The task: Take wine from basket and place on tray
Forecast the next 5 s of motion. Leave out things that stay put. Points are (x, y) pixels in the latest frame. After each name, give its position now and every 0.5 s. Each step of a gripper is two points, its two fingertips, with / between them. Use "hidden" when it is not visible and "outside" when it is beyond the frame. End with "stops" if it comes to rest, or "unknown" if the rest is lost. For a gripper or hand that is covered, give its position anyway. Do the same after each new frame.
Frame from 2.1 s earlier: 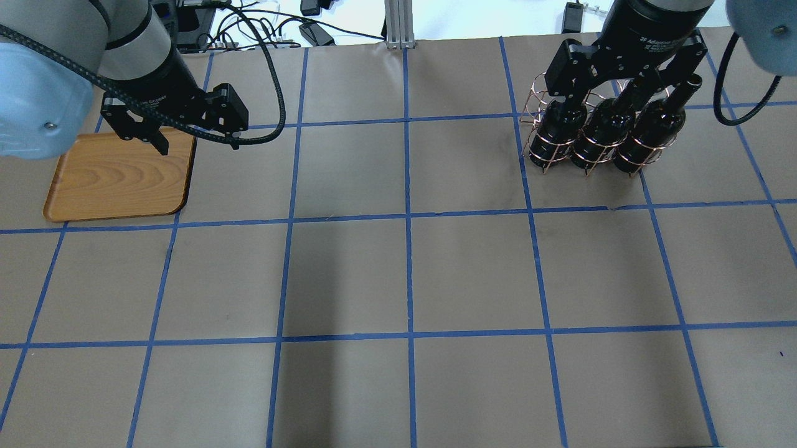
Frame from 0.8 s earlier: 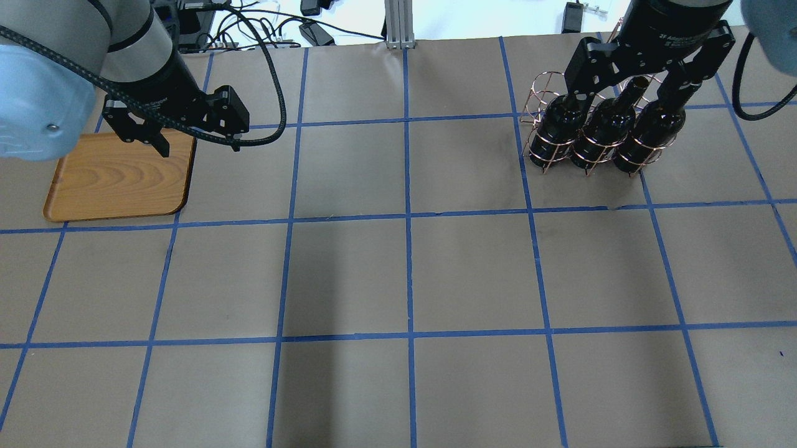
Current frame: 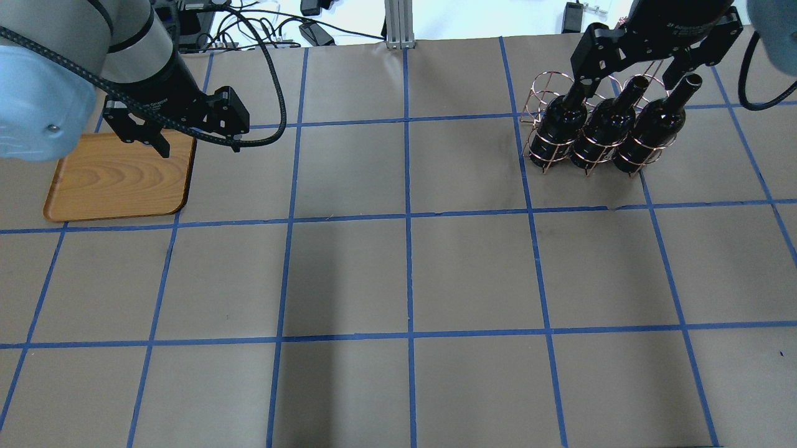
dark wine bottle: (606, 127) (606, 127) (606, 127) (606, 127) (606, 127) (606, 127) (607, 126) (609, 122) (613, 116) (619, 107) (634, 103)
robot's right gripper: (589, 90)/(663, 84) (620, 82)/(694, 79) (622, 89)/(688, 86) (624, 98)/(677, 93) (612, 94)/(658, 90) (614, 93)/(652, 90) (621, 94)/(642, 92) (624, 89)/(643, 88) (631, 75)/(650, 73) (637, 66)/(657, 64) (659, 52)/(682, 50)

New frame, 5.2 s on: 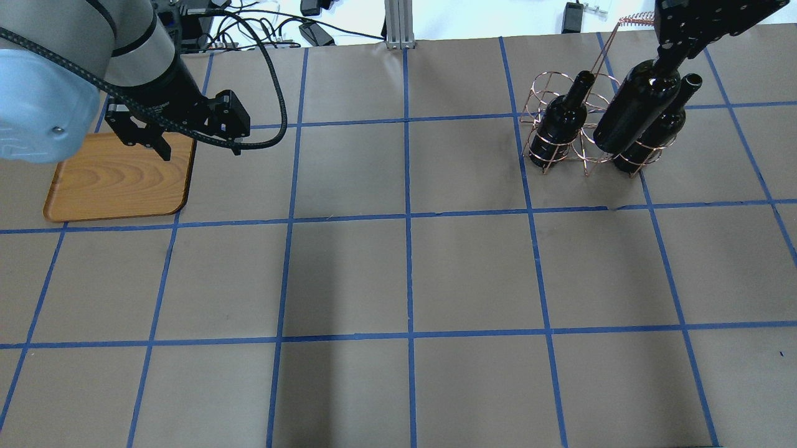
dark wine bottle: (639, 102) (600, 111) (562, 120) (490, 149) (409, 183) (391, 208) (389, 216) stops
robot's right gripper: (666, 53)/(690, 51) (654, 60)/(679, 59) (572, 72)/(596, 73) (457, 105)/(479, 108) (392, 144)/(412, 147) (380, 172)/(399, 174) (375, 181)/(394, 184) (374, 182)/(393, 185) (364, 177)/(398, 181) (369, 140)/(429, 148) (462, 104)/(526, 107)

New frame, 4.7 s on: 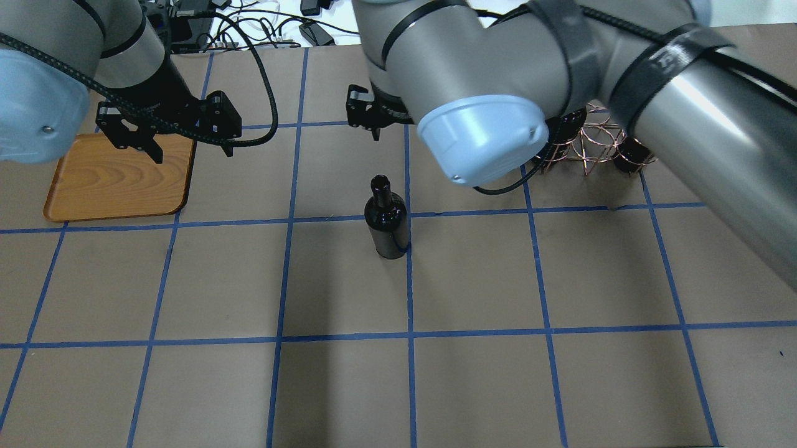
dark wine bottle: (387, 220) (387, 220) (387, 220) (387, 220) (387, 220) (387, 220) (387, 220) (389, 217) (358, 194) (309, 172) (222, 157)
robot's left gripper: (165, 159)/(229, 152) (215, 153)/(280, 142) (305, 161)/(368, 144) (337, 181)/(395, 165) (346, 196)/(399, 179) (358, 204)/(403, 189) (369, 203)/(399, 193) (374, 200)/(392, 195) (349, 175)/(368, 172) (262, 141)/(283, 142) (180, 129)/(202, 130)
robot's right gripper: (409, 120)/(470, 127) (496, 94)/(560, 93) (518, 98)/(583, 94) (530, 111)/(595, 107) stops

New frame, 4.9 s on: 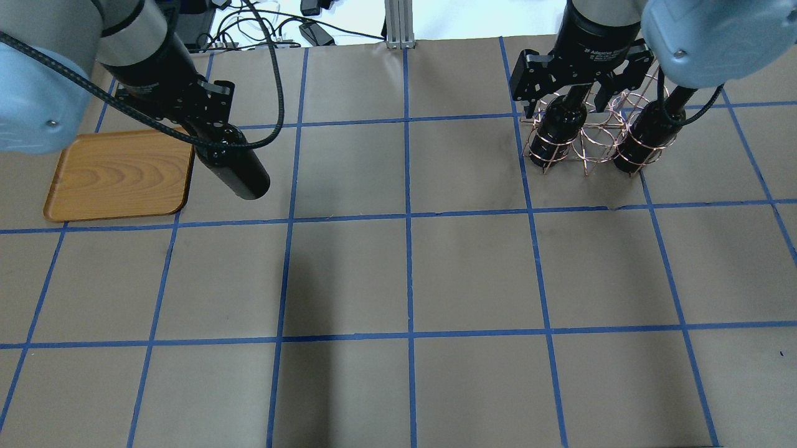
dark wine bottle: (230, 158) (199, 154) (169, 150) (138, 147) (118, 146) (116, 151) (117, 156) stops
robot's left gripper: (197, 131)/(218, 132) (142, 116)/(163, 116) (103, 105)/(121, 105) (75, 105)/(93, 105) (70, 113)/(88, 113) (67, 120)/(84, 119) (68, 125)/(84, 123) (61, 130)/(96, 127) (58, 106)/(109, 105) (105, 75)/(161, 81) (187, 94)/(246, 103)

